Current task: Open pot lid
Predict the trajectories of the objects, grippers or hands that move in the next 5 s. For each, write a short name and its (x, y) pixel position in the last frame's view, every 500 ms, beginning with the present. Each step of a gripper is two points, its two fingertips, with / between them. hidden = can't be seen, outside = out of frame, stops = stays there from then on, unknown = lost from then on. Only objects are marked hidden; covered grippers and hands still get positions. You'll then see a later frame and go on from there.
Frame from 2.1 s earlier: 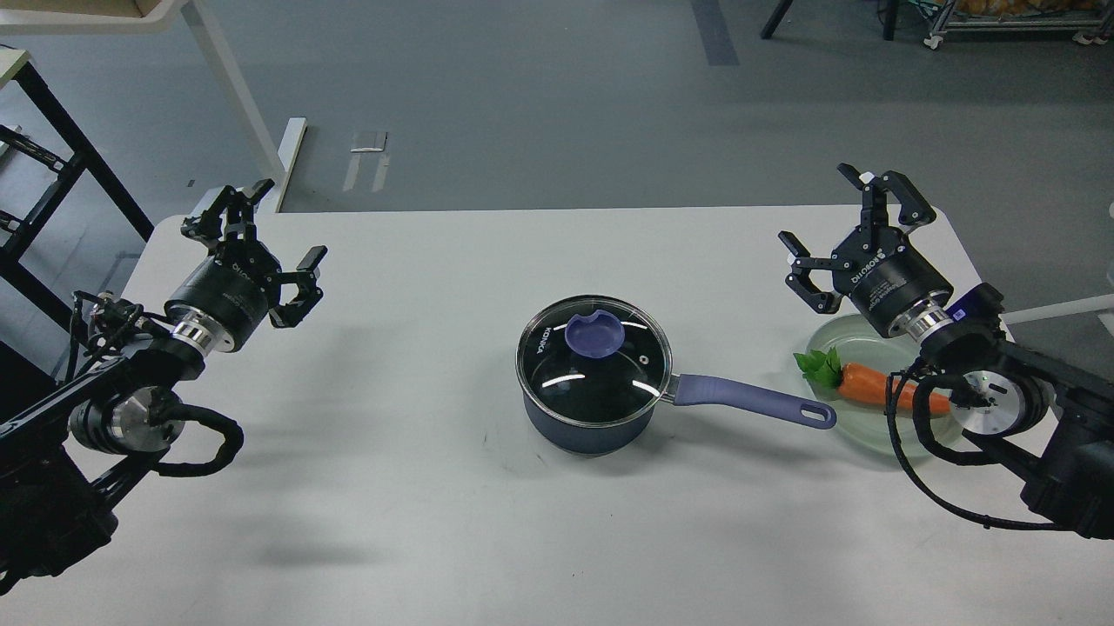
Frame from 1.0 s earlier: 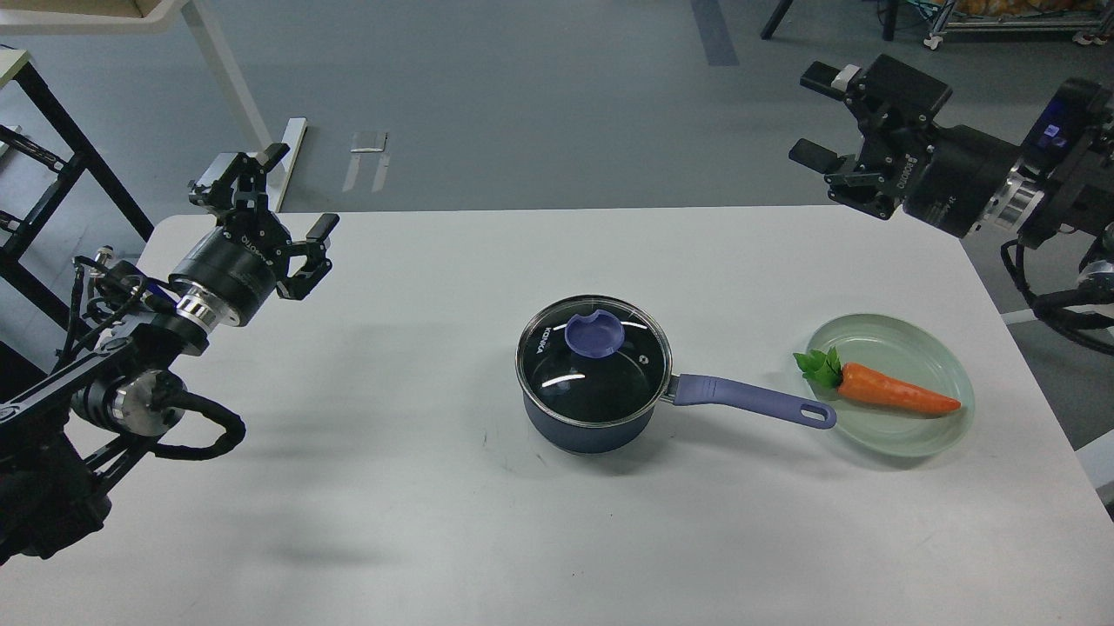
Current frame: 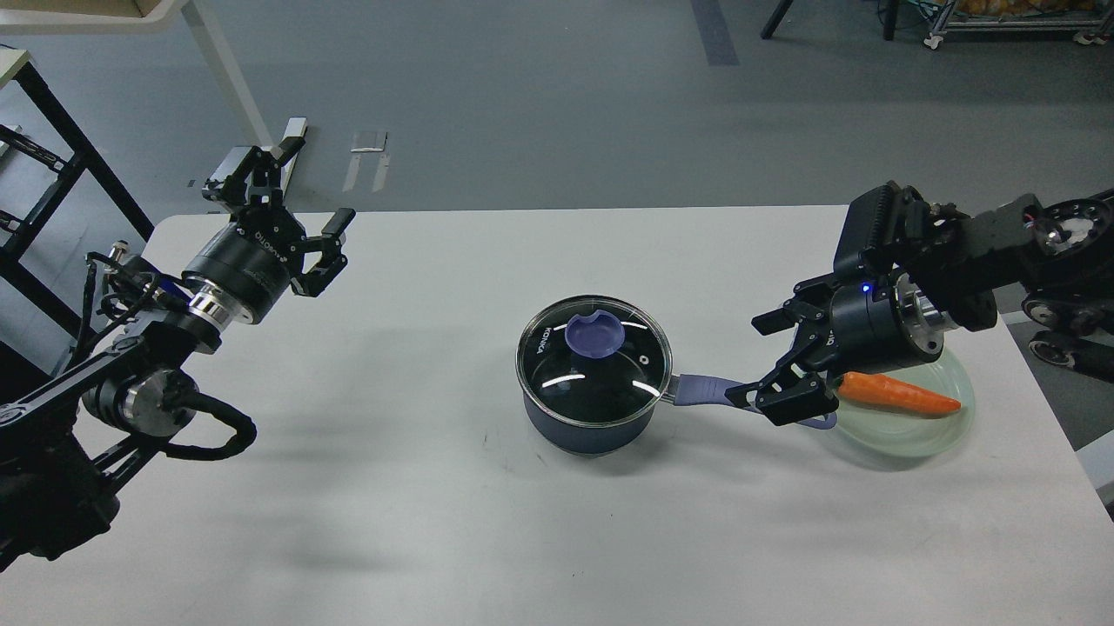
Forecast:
glass pot lid with blue knob: (594, 360) (594, 360) (594, 360) (597, 356) (600, 351) (598, 351) (596, 351) (595, 351) (595, 352) (597, 355) (571, 299)
robot's left gripper: (299, 139)/(347, 205) (300, 136)/(349, 202) (304, 135)/(353, 201) (305, 135)/(354, 201) (335, 125)/(370, 192) (577, 234)/(535, 215) (625, 331)/(597, 262) (630, 354)/(601, 289) (628, 363)/(602, 307) (636, 348)/(625, 323) (618, 285)/(606, 259)
robot's right gripper: (727, 400)/(752, 334) (737, 434)/(759, 374) (739, 437)/(756, 391) (739, 421)/(747, 400) stops

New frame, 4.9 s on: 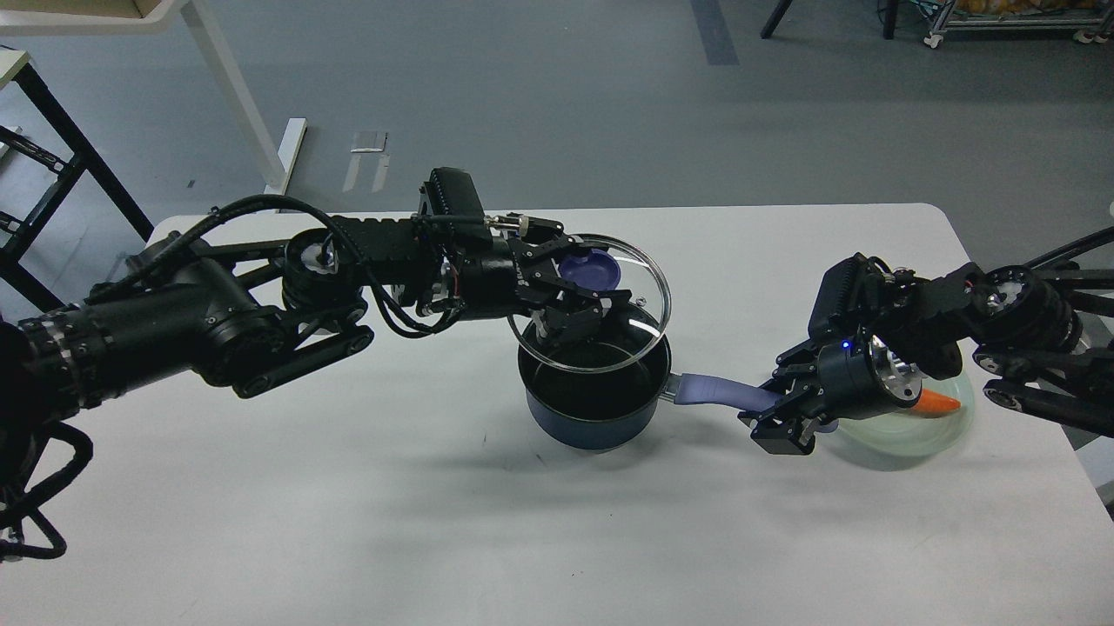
glass pot lid with blue knob: (590, 303) (413, 273) (316, 387) (309, 402) (302, 417) (296, 428) stops
robot's left gripper: (629, 295)/(616, 269) (447, 253)/(431, 229) (341, 369)/(324, 348) (321, 400)/(301, 378) (322, 423)/(285, 383) (330, 410)/(285, 368) (277, 191)/(257, 233) (192, 96)/(239, 169) (218, 110)/(261, 183) (242, 116)/(286, 188) (261, 157)/(310, 223)
robot's right gripper: (736, 425)/(742, 407) (737, 424)/(744, 406) (736, 425)/(743, 406) (737, 424)/(744, 406) (736, 425)/(743, 406) (736, 424)/(743, 406) (736, 425)/(743, 405) (736, 440)/(758, 380) (718, 335)/(754, 285) (757, 43)/(759, 111) (790, 96)/(747, 167)

